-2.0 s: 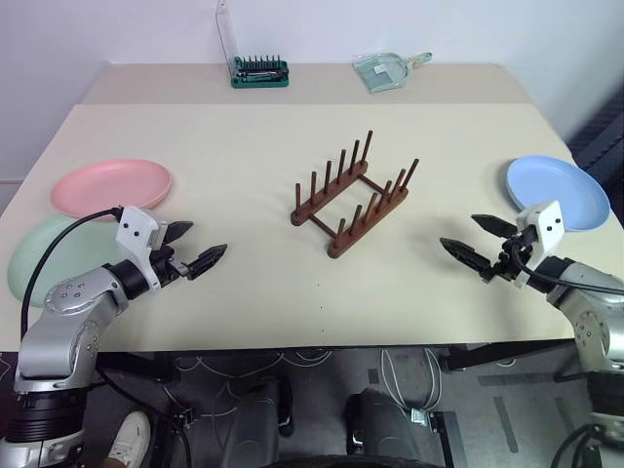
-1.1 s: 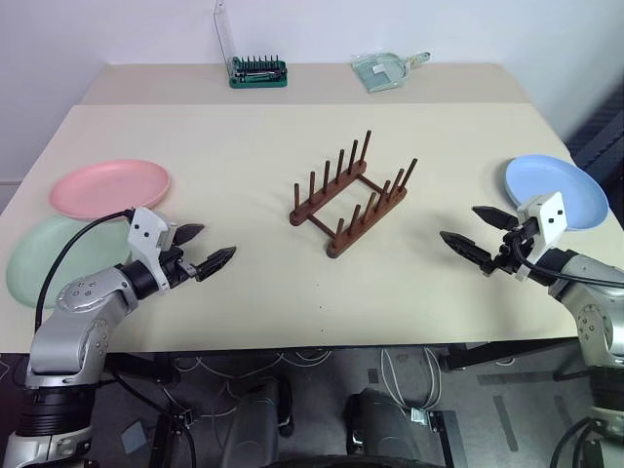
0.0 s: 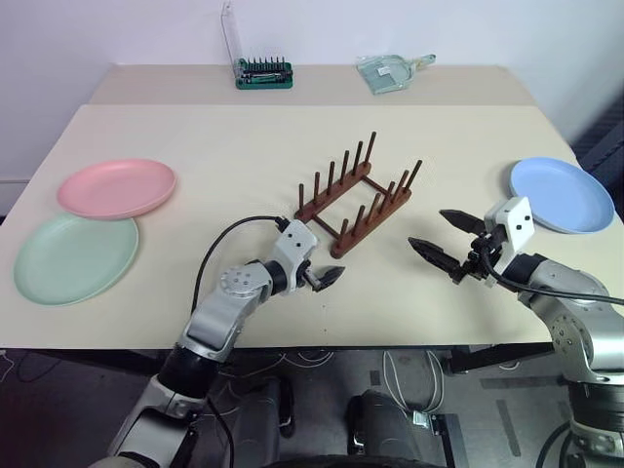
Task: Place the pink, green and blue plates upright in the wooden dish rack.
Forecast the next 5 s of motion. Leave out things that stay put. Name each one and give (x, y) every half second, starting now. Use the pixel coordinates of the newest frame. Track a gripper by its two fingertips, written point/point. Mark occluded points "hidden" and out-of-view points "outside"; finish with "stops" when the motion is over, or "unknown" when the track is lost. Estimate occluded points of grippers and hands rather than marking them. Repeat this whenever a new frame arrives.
wooden dish rack: (352, 200) (355, 193) (392, 227) (391, 228) (391, 228) (386, 219) (382, 202) stops
left gripper: (316, 243)/(345, 267) (326, 241)/(333, 247) (335, 255)/(340, 269) (322, 236)/(329, 275) (319, 276)/(321, 281) (336, 257)/(338, 260) (331, 235)/(332, 238) (298, 220)/(307, 225) (173, 165)/(207, 179) (82, 193)/(99, 198) (85, 202)/(94, 209)
right gripper: (408, 238)/(439, 211) (408, 238)/(438, 211) (430, 266)/(463, 241) (441, 282)/(477, 257) (447, 287)/(449, 283) (433, 257)/(436, 254) (427, 241)/(430, 238) (426, 244)/(429, 240) (424, 243)/(426, 239) (402, 241)/(404, 238) (388, 246)/(390, 242)

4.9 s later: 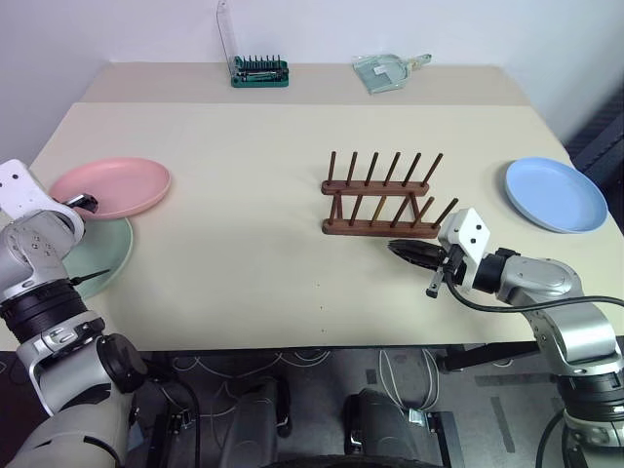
pink plate: (112, 188) (121, 192) (183, 128) (273, 74) (287, 84) (302, 96) (390, 70) (443, 87) (458, 116) (458, 134) (456, 157)
left gripper: (86, 202)/(97, 210) (80, 201)/(86, 208) (128, 124)/(132, 131) (212, 54)/(216, 63) (230, 63)/(233, 70) (231, 75)/(260, 68) (196, 88)/(237, 91) (241, 155)/(273, 176) (284, 202)/(304, 234) (286, 206)/(306, 238) (289, 209)/(309, 241)
right gripper: (388, 246)/(390, 242) (387, 245)/(389, 241) (351, 221)/(362, 192) (297, 183)/(306, 137) (297, 172)/(298, 145) (298, 164)/(295, 152) (368, 126)/(376, 116) (425, 114)/(438, 107) (452, 118)/(465, 114) (458, 128)/(470, 126) (462, 136)/(473, 136)

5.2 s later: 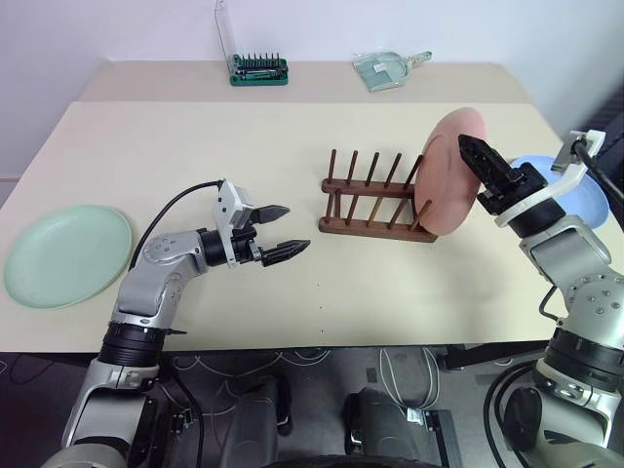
green plate: (70, 258) (70, 258) (70, 258) (70, 258) (72, 252) (121, 212) (257, 121) (304, 106) (307, 108) (329, 89) (373, 55)
left gripper: (291, 209)/(311, 241) (271, 203)/(296, 232) (140, 161)/(181, 170) (23, 244)/(43, 242) (37, 267)/(54, 271) (70, 231)/(74, 237) (198, 107)/(202, 115) (246, 84)/(249, 91) (244, 81)/(251, 85) (186, 83)/(226, 72) (169, 125)/(212, 127)
right gripper: (459, 136)/(472, 136) (486, 106)/(521, 104) (371, 165)/(405, 107) (323, 214)/(343, 165) (319, 220)/(338, 171) (317, 218)/(336, 169) (303, 205)/(319, 151) (301, 194)/(309, 148) (309, 181)/(306, 169) (321, 154)/(324, 144) (355, 108)/(368, 100)

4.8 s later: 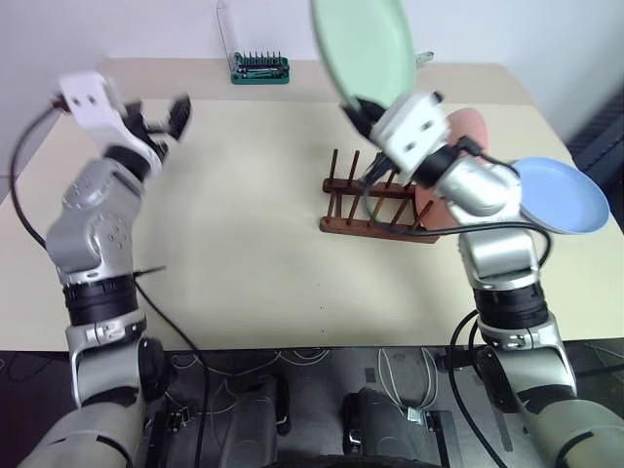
green plate: (364, 41) (392, 84) (405, 114) (405, 134) (402, 152) (400, 167) stops
blue plate: (558, 194) (558, 194) (558, 194) (558, 194) (558, 194) (558, 194) (558, 194) (558, 194) (558, 194) (572, 191) (608, 75)
left gripper: (139, 101)/(187, 96) (229, 171)/(262, 190) (269, 202)/(294, 231) (271, 204)/(297, 234) (272, 204)/(297, 235) (272, 205)/(297, 235) (277, 206)/(301, 237) (282, 208)/(305, 240) (282, 208)/(304, 240) (279, 210)/(302, 241) (277, 210)/(301, 241)
right gripper: (342, 106)/(355, 97) (381, 112)/(393, 108) (398, 121)/(410, 122) (396, 134)/(412, 136) (389, 139)/(417, 140) (384, 146)/(425, 143) (439, 178)/(479, 170) (494, 209)/(532, 196) (503, 229)/(532, 212) (531, 222)/(541, 209) (568, 128)/(577, 117)

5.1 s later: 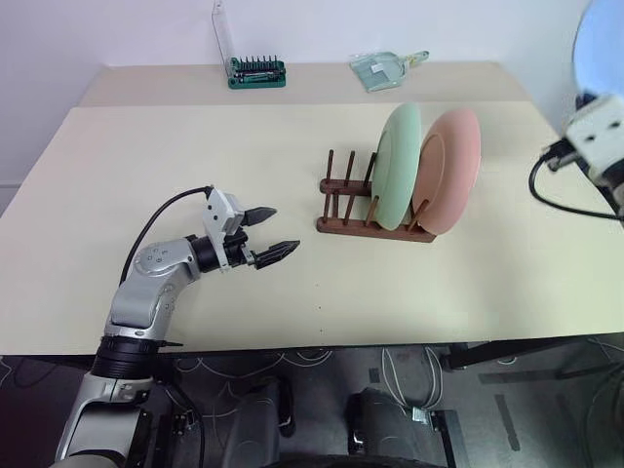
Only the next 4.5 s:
blue plate: (616, 47) (434, 2) (331, 74) (341, 119) (348, 126) (348, 161) stops
left gripper: (277, 210)/(300, 241) (263, 203)/(288, 232) (251, 201)/(276, 229) (255, 204)/(280, 234) (255, 204)/(280, 234) (255, 204)/(280, 234) (256, 204)/(280, 235) (254, 207)/(278, 237) (238, 214)/(263, 241) (234, 219)/(259, 247)
right gripper: (576, 104)/(585, 94) (406, 18)/(427, 9) (322, 98)/(339, 95) (332, 130)/(348, 128) (341, 131)/(356, 131) (335, 137)/(362, 138) (335, 138)/(369, 127) (369, 157)/(410, 123) (476, 235)/(520, 203) (468, 256)/(508, 229)

